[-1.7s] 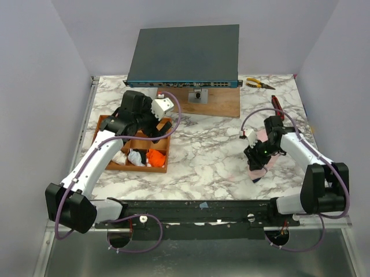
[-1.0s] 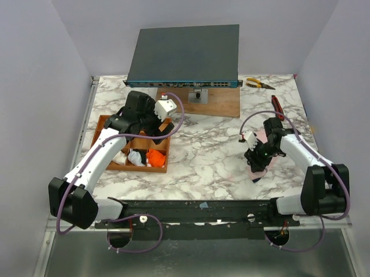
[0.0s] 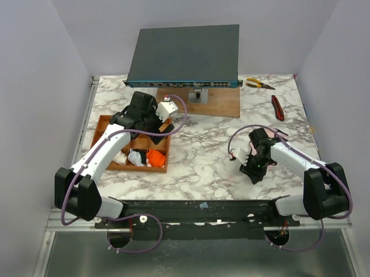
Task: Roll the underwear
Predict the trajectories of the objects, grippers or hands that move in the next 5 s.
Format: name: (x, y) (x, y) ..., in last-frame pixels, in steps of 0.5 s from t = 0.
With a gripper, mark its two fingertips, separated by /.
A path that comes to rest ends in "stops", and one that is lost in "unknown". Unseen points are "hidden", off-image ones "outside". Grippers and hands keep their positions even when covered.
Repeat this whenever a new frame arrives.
pink underwear with dark trim: (265, 152) (238, 149) (224, 151) (231, 160) (231, 160) (231, 160) (231, 160) (230, 161) stops
robot's left gripper: (152, 121)/(164, 137) (153, 120)/(165, 136) (162, 108)/(175, 125) (178, 120)/(187, 138) (209, 136)/(212, 155) (226, 150)/(228, 167) (224, 156)/(224, 157) stops
robot's right gripper: (253, 181)/(254, 176) (241, 149)/(241, 149) (227, 129)/(227, 128) (244, 159)/(245, 157) (250, 141)/(250, 141) (246, 151)/(253, 145) (241, 168)/(250, 155) (244, 156)/(255, 145) (241, 156)/(251, 147) (242, 148)/(248, 143) (240, 149)/(246, 144)

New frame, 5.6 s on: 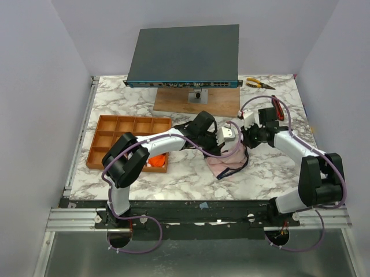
pink underwear with dark trim: (227, 159) (224, 142) (220, 137) (220, 141) (220, 149) (217, 133) (216, 137) (215, 153) (214, 153) (213, 153) (211, 154)
robot's left gripper: (220, 155)/(220, 155) (210, 140)/(210, 140) (206, 125)/(206, 126) (201, 123)/(201, 123) (195, 151)/(195, 152) (200, 121)/(200, 122) (194, 135)/(195, 138) (195, 150)/(197, 170) (186, 137)/(194, 154) (184, 135)/(192, 151) (180, 136)/(189, 153)
robot's right gripper: (244, 143)/(244, 143) (248, 118)/(249, 118) (247, 114)/(247, 114) (248, 110)/(248, 110) (249, 129)/(250, 129) (246, 114)/(246, 114) (239, 141)/(240, 139) (240, 168)/(241, 162) (232, 178)/(232, 164) (221, 175)/(222, 164) (221, 172)/(221, 172)

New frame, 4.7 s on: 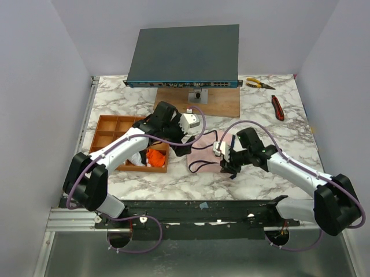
robot's left gripper: (182, 136)/(191, 152) (180, 136)/(188, 153) (178, 138)/(186, 155) (186, 154)/(191, 172) (186, 155)/(193, 173) (177, 144)/(185, 162) (172, 140)/(178, 157) (171, 141)/(178, 158) (171, 141)/(178, 158) (170, 143)/(177, 160) (168, 146)/(174, 164)
robot's right gripper: (220, 170)/(221, 165) (219, 181)/(219, 180) (220, 187)/(218, 173) (223, 163)/(228, 150) (232, 152)/(238, 143) (233, 177)/(232, 165) (235, 194)/(232, 183) (234, 191)/(232, 181) (234, 194)/(231, 182) (230, 188)/(228, 182) (229, 179)/(229, 178)

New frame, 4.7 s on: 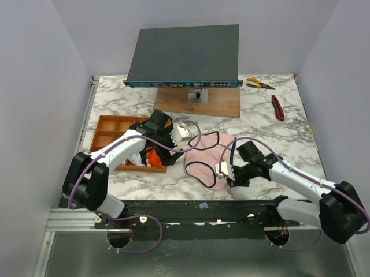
pink underwear with dark trim: (210, 159) (211, 157) (211, 155) (212, 153) (213, 150) (215, 149) (215, 148) (216, 147) (216, 144) (214, 141) (214, 141)
robot's left gripper: (167, 147)/(174, 164) (177, 153)/(181, 172) (181, 151)/(184, 171) (184, 147)/(189, 167) (194, 148)/(197, 166) (196, 158)/(198, 175) (196, 160)/(198, 167) (197, 162)/(197, 163) (197, 146)/(198, 146) (195, 136)/(196, 137) (195, 135)/(195, 135)
robot's right gripper: (230, 185)/(230, 184) (230, 180)/(230, 180) (233, 164)/(233, 163) (233, 150)/(233, 150) (234, 145)/(234, 145) (234, 142)/(234, 142) (234, 142)/(234, 142) (235, 141)/(236, 141) (239, 135)/(239, 135) (238, 130)/(238, 130) (237, 131)/(238, 131)

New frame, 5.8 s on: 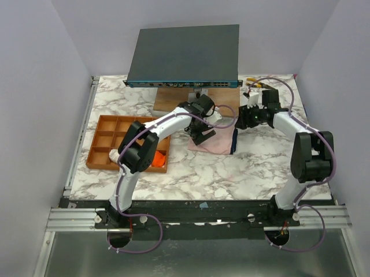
pink underwear with dark trim: (214, 140) (214, 140) (214, 141) (216, 152) (219, 162) (219, 161) (220, 160) (221, 159) stops
robot's left gripper: (188, 128)/(197, 144) (184, 132)/(193, 149) (179, 132)/(188, 150) (176, 130)/(185, 148) (172, 129)/(182, 146) (183, 140)/(191, 157) (199, 154)/(205, 172) (199, 158)/(205, 175) (200, 157)/(207, 174) (203, 152)/(209, 170) (204, 167)/(207, 185)
robot's right gripper: (235, 126)/(243, 123) (232, 143)/(238, 138) (221, 140)/(226, 133) (223, 150)/(226, 141) (230, 168)/(232, 159) (229, 150)/(235, 141) (233, 151)/(239, 143) (234, 150)/(240, 142) (238, 147)/(244, 139) (234, 151)/(240, 143) (237, 161)/(242, 153)

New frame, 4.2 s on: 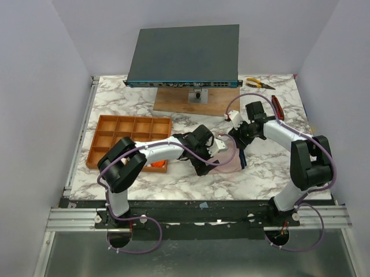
robot's left gripper: (200, 157)/(207, 174) (204, 157)/(209, 175) (204, 169)/(207, 186) (204, 169)/(207, 187) (205, 170)/(207, 187) (205, 163)/(208, 182) (197, 145)/(204, 161) stops
robot's right gripper: (236, 147)/(242, 139) (235, 150)/(240, 142) (239, 165)/(244, 157) (243, 165)/(247, 157) (243, 162)/(246, 153) (238, 157)/(242, 147) (236, 147)/(243, 140) (236, 141)/(244, 135) (235, 142)/(241, 137) (235, 146)/(238, 142) (236, 149)/(237, 149)

